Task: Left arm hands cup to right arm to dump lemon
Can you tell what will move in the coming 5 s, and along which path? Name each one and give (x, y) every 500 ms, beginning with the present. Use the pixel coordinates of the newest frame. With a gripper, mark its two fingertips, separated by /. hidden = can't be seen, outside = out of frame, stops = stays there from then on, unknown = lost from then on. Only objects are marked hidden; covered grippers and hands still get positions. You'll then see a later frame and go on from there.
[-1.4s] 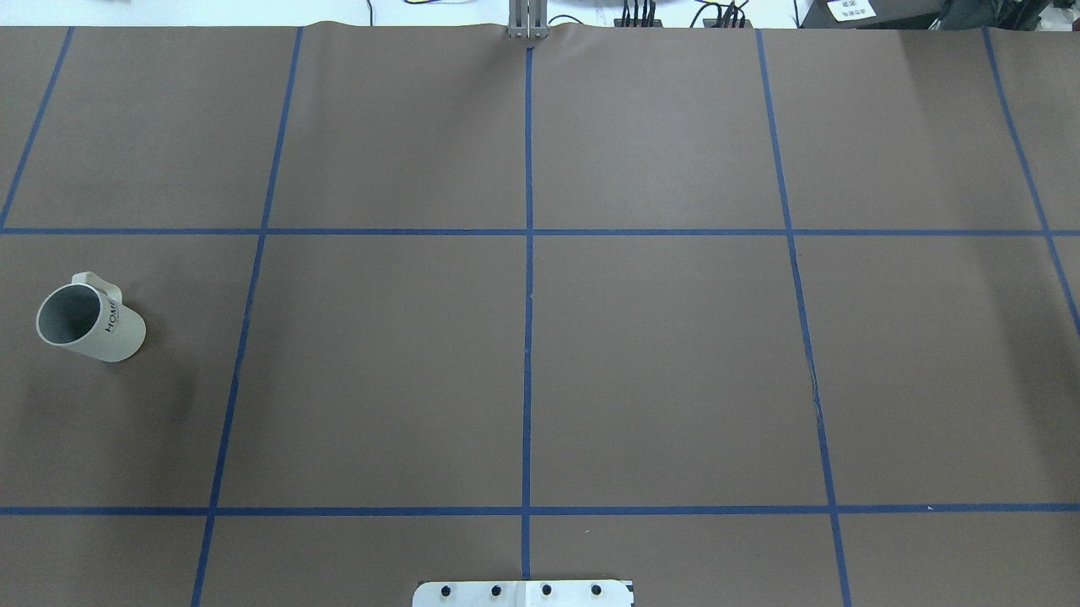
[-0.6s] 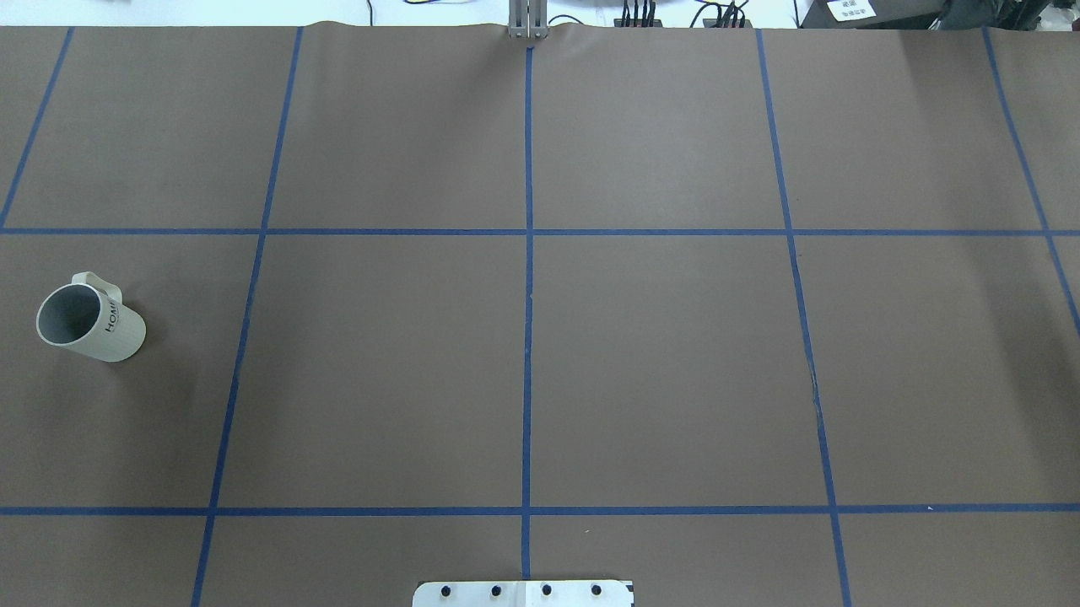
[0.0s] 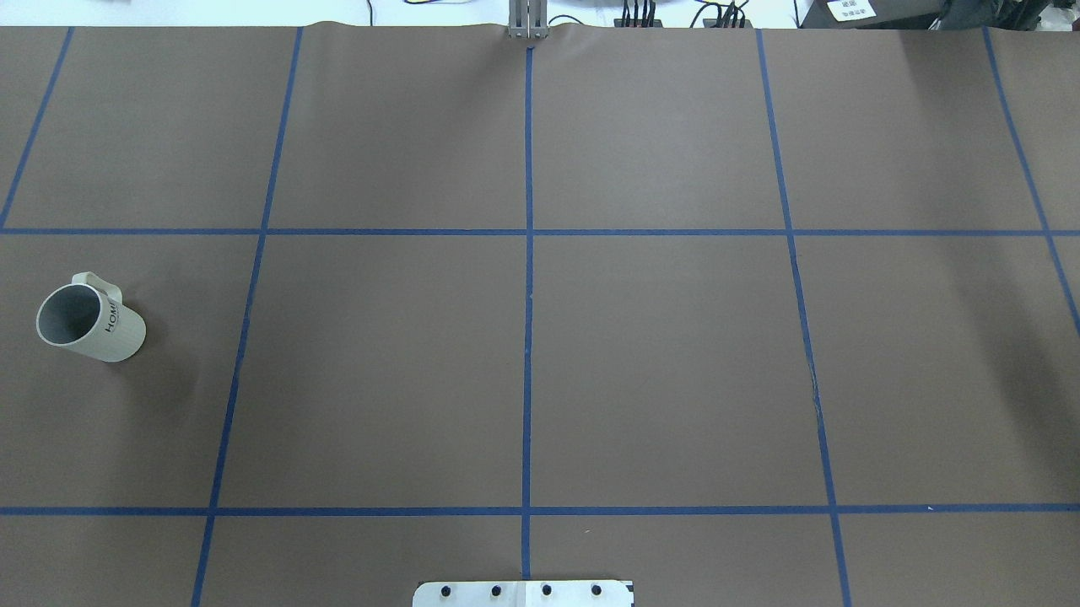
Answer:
white mug: (91, 320) (91, 320) (91, 320) (91, 320) (91, 320) (91, 320) (105, 322) (103, 256) (185, 161) (283, 91) (379, 67)
robot's left gripper: outside outside/(4, 237) outside/(46, 277) outside/(67, 296) (14, 307)/(79, 310) (31, 308)/(79, 311) (72, 317)/(77, 317) (66, 257)/(69, 256) (134, 159)/(137, 158) (245, 96)/(248, 94) (349, 76)/(352, 75)
robot's right gripper: outside outside outside (1071, 140)/outside (1060, 128)/outside (1058, 127)/outside (1057, 124)/outside (1038, 99)/outside (912, 72)/(968, 46) (760, 68)/(820, 34) (635, 117)/(691, 82)

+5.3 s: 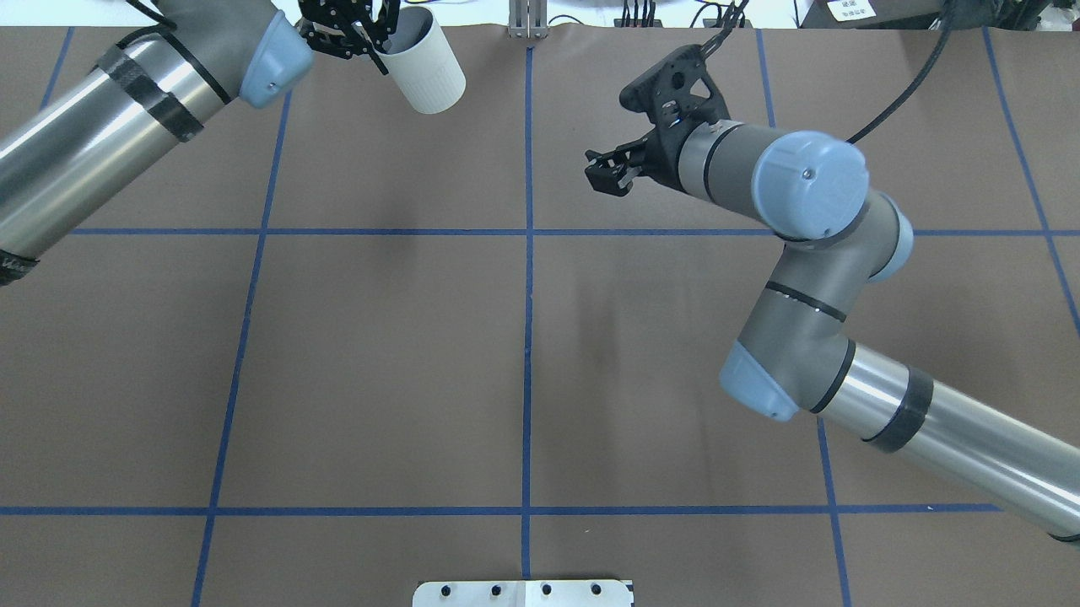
white mug: (420, 59) (443, 80) (465, 100) (478, 106) (487, 117) (494, 127) (498, 133) (501, 136) (504, 141) (507, 146) (509, 149)
robot's left gripper: (385, 71)/(387, 69) (416, 91)/(418, 89) (431, 108)/(434, 107) (441, 112)/(444, 110) (451, 126)/(454, 124) (454, 140)/(456, 138) (458, 146)/(461, 144) (463, 150)/(466, 148) (462, 159)/(465, 157) (467, 165)/(470, 164) (473, 172)/(476, 171)
robot's right gripper: (590, 153)/(644, 113) (513, 199)/(566, 152) (483, 205)/(538, 156) (481, 201)/(535, 154) (477, 195)/(532, 148) (479, 186)/(535, 139) stops

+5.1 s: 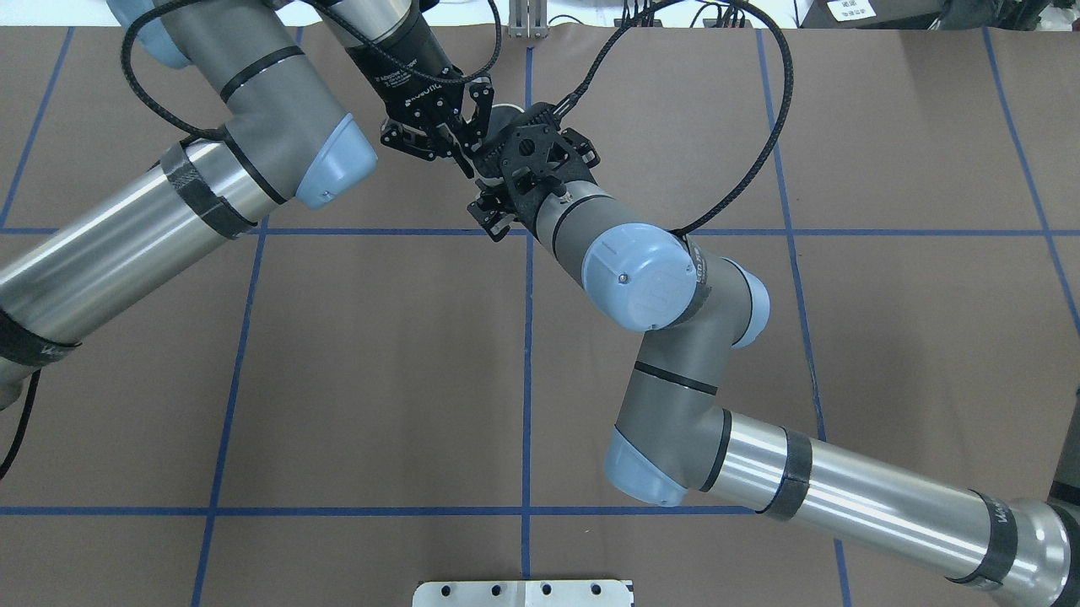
white mug: (510, 150) (516, 148) (554, 141) (695, 117) (926, 111) (1044, 182) hidden hidden hidden hidden hidden
robot's left gripper: (474, 173)/(477, 171) (460, 177)/(501, 160) (415, 130)/(483, 96) (347, 72)/(412, 34) (248, 70)/(313, 52) (191, 105)/(256, 98) (183, 110)/(247, 105) (185, 107)/(250, 102) (186, 105)/(251, 100) (190, 101)/(255, 95) (190, 96)/(255, 91)
robot's right gripper: (478, 183)/(532, 141) (482, 181)/(536, 145) (515, 177)/(568, 142) (659, 147)/(715, 117) (879, 134)/(936, 109) (1040, 192)/outside outside outside outside outside outside

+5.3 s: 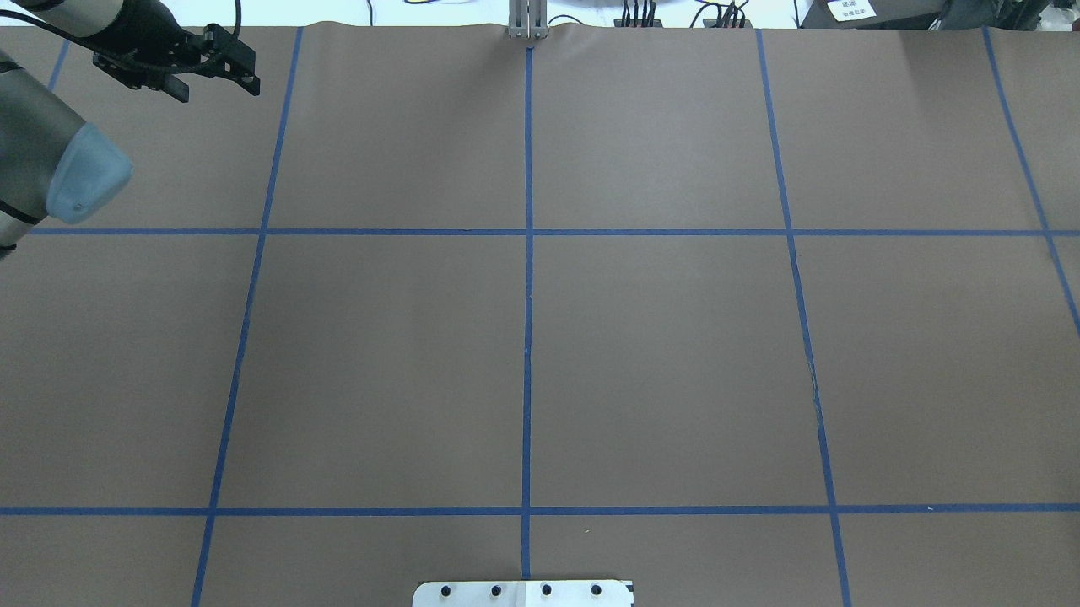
robot's left gripper: (190, 95)/(255, 89) (191, 93)/(258, 88) (197, 84)/(267, 77) (199, 81)/(270, 74) (198, 81)/(269, 74) (200, 79)/(271, 73) (200, 79)/(271, 72) (199, 80)/(270, 73) (195, 84)/(266, 78) (191, 92)/(261, 86) (188, 98)/(258, 91)
robot's right gripper: outside outside outside outside outside outside outside outside outside outside (1073, 67)/outside

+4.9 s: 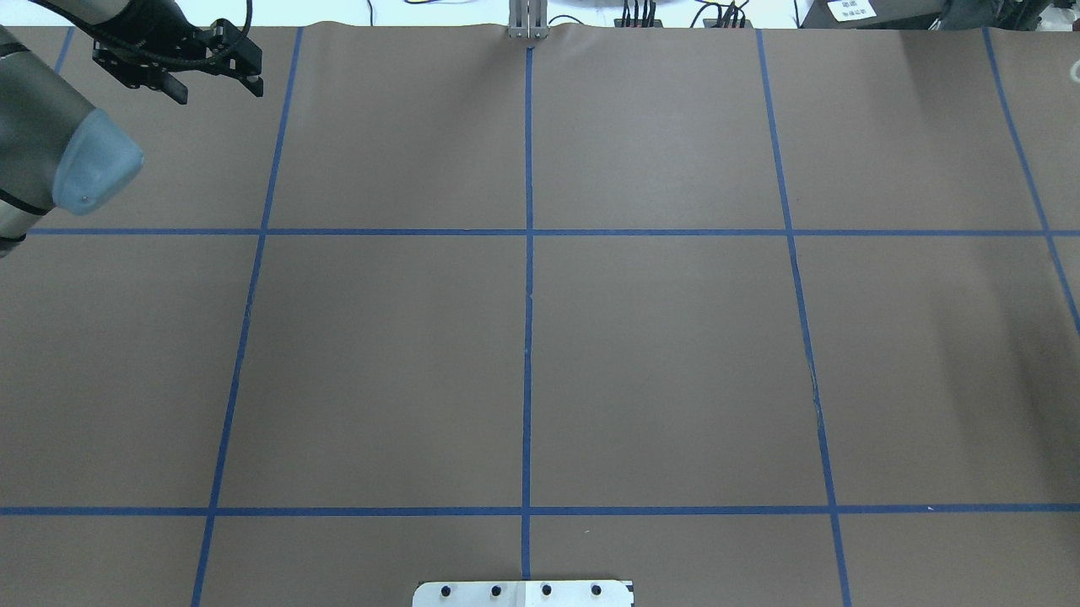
white mug: (1077, 71) (1002, 47) (857, 29) (687, 43) (564, 85) (500, 126) (493, 135) stops
robot's left gripper: (188, 97)/(258, 91) (189, 99)/(258, 93) (192, 97)/(261, 90) (215, 90)/(284, 76) (243, 96)/(310, 78) (325, 119)/(388, 88) (369, 140)/(433, 109) (401, 138)/(464, 109) (417, 153)/(474, 127) (431, 161)/(475, 142) (443, 161)/(479, 146)
robot's right gripper: outside (976, 70)/(1027, 54) (824, 60)/(879, 30) (651, 77)/(704, 40) (543, 123)/(596, 86) (481, 161)/(534, 124) stops

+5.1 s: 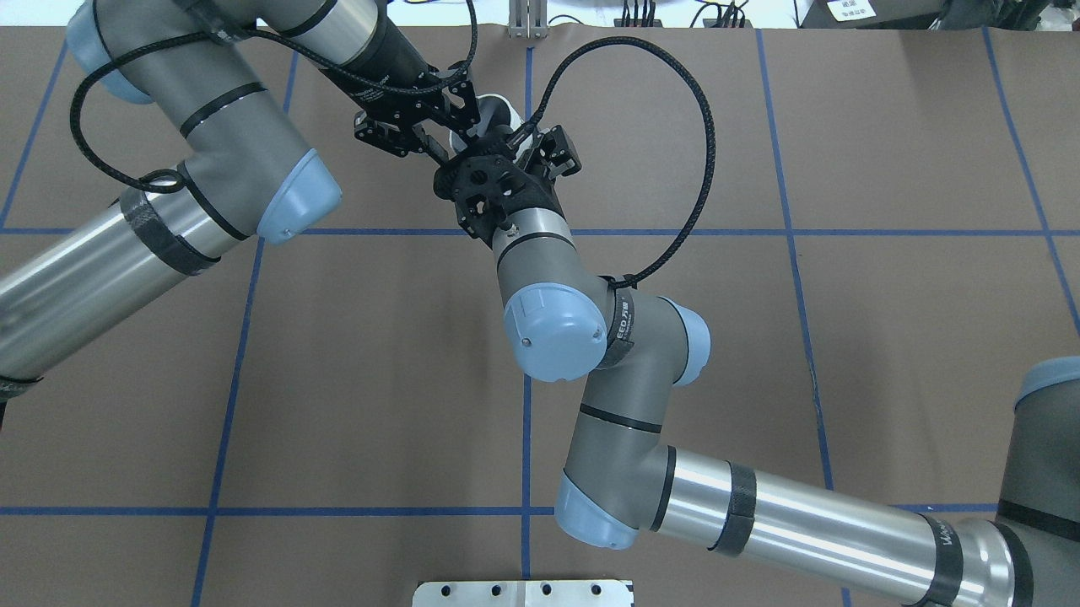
white mug: (493, 135) (496, 135) (496, 131) (476, 104) (414, 52) (312, 36) (197, 90) (110, 173) (57, 255) (80, 295) (96, 322)
robot's left gripper: (446, 161)/(479, 147) (464, 156)/(468, 155) (468, 156)/(471, 154) (435, 118)/(438, 116) (376, 56)/(379, 54) (274, 41)/(277, 39) (155, 87)/(158, 86) (54, 174)/(58, 174) (7, 254)/(10, 254) (60, 309)/(63, 308) (38, 321)/(71, 320)
robot's right gripper: (476, 165)/(528, 128) (476, 165)/(528, 128) (473, 169)/(532, 128) (473, 170)/(533, 129) (474, 170)/(534, 129) (476, 157)/(537, 119) (510, 120)/(574, 89) (626, 97)/(694, 74) (791, 77)/(859, 61) (895, 114)/(963, 92) (931, 161)/(1000, 141)

